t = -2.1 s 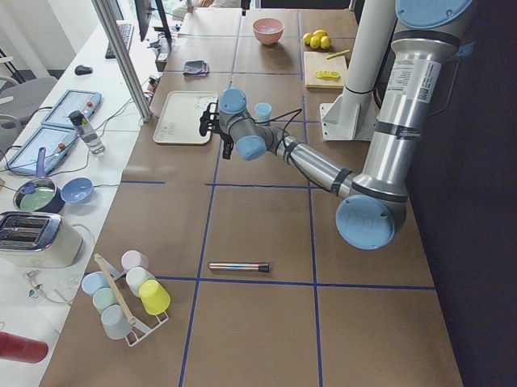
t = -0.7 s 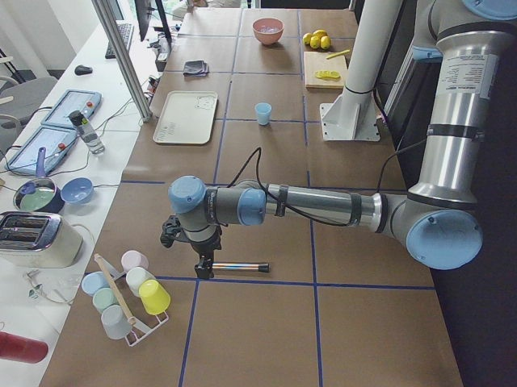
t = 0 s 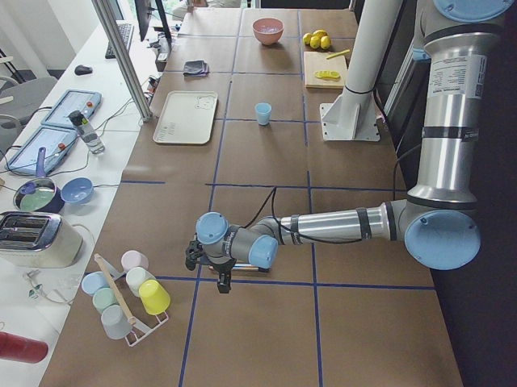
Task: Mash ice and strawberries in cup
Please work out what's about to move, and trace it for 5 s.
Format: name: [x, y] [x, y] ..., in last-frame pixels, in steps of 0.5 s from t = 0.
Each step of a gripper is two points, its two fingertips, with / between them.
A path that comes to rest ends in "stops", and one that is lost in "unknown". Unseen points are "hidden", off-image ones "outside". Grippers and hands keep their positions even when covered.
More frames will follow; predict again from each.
steel muddler with black tip: [239, 267] [239, 267] [239, 267] [235, 254] [230, 236] [231, 197] [240, 136] [249, 74] [252, 76] [255, 81] [256, 86]
robot's left gripper: [229, 288]/[232, 263] [232, 285]/[235, 261] [235, 280]/[237, 258] [237, 277]/[239, 261] [234, 261]/[235, 254] [223, 189]/[226, 183] [233, 107]/[237, 103] [245, 74]/[249, 71] [251, 74]/[255, 71] [252, 82]/[256, 79] [252, 88]/[256, 85]

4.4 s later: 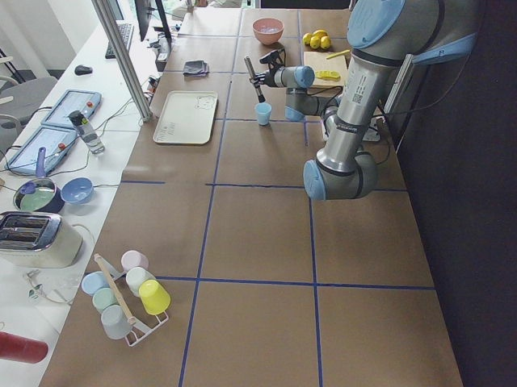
steel muddler with black tip: [254, 80] [256, 85] [258, 90] [257, 87] [254, 74] [250, 73] [242, 115] [234, 156] [231, 192] [236, 219] [241, 246]
robot's left gripper: [251, 80]/[255, 77] [252, 86]/[256, 83] [253, 91]/[257, 89] [255, 93]/[259, 90] [255, 81]/[259, 79] [246, 67]/[250, 64] [231, 99]/[234, 96] [220, 154]/[223, 150] [231, 205]/[232, 199] [237, 243]/[237, 236] [239, 258]/[240, 251]

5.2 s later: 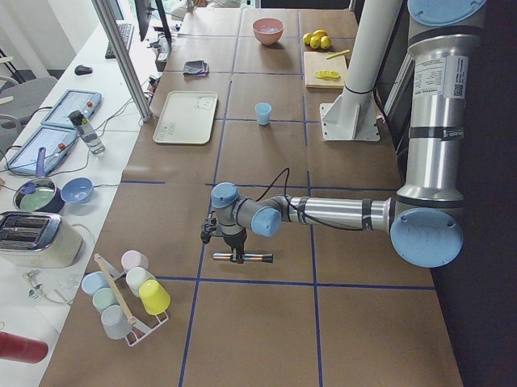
robot's left gripper: [241, 262]/[242, 256] [244, 269]/[244, 262] [244, 272]/[245, 265] [241, 275]/[244, 255] [225, 256]/[228, 232] [216, 273]/[221, 244] [222, 280]/[226, 250] [232, 274]/[234, 244] [240, 270]/[240, 240] [241, 270]/[243, 241] [241, 275]/[244, 246]

